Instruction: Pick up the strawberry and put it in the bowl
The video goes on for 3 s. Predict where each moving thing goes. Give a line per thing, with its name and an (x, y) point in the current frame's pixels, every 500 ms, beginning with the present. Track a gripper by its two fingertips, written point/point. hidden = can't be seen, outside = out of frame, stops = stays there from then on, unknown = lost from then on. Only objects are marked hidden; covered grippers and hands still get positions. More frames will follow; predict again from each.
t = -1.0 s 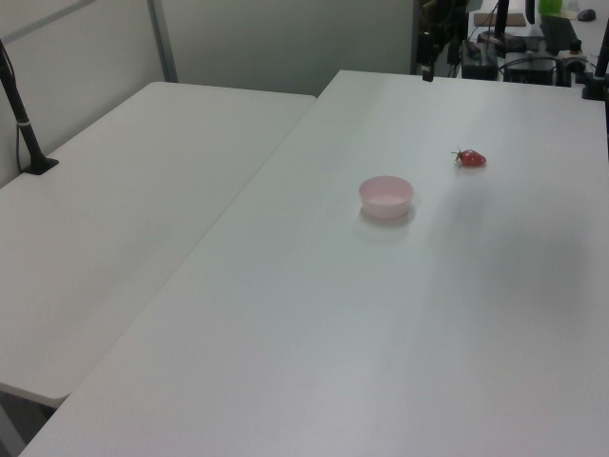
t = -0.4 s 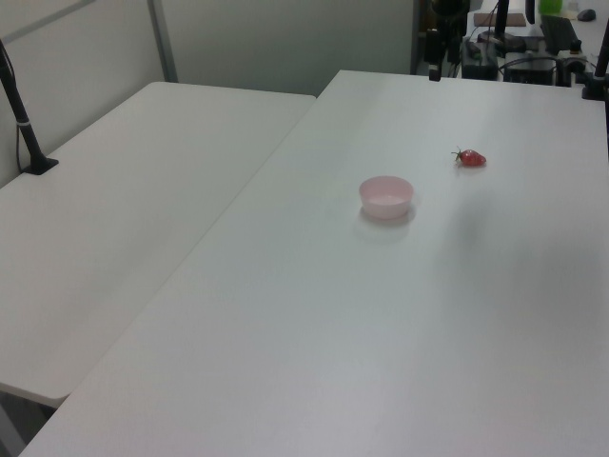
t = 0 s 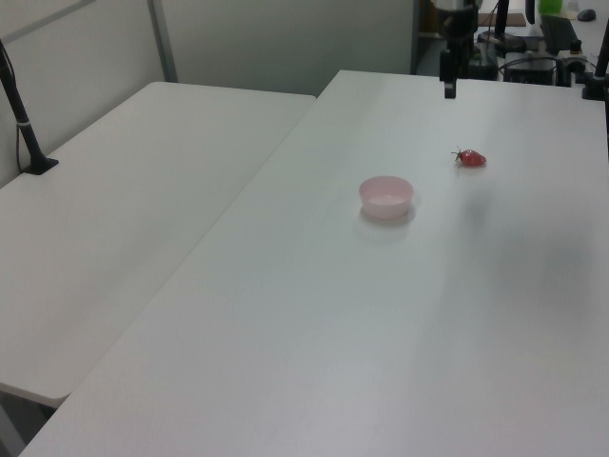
red strawberry: (471, 158) (471, 158) (472, 158) (465, 149) (428, 120) (390, 179) (386, 197)
gripper: (462, 80)/(450, 98) (473, 126)/(466, 145) (466, 155)/(463, 169) (462, 148)/(460, 158) (422, 119)/(417, 128) (385, 176)/(378, 186) (397, 146)/(380, 166)

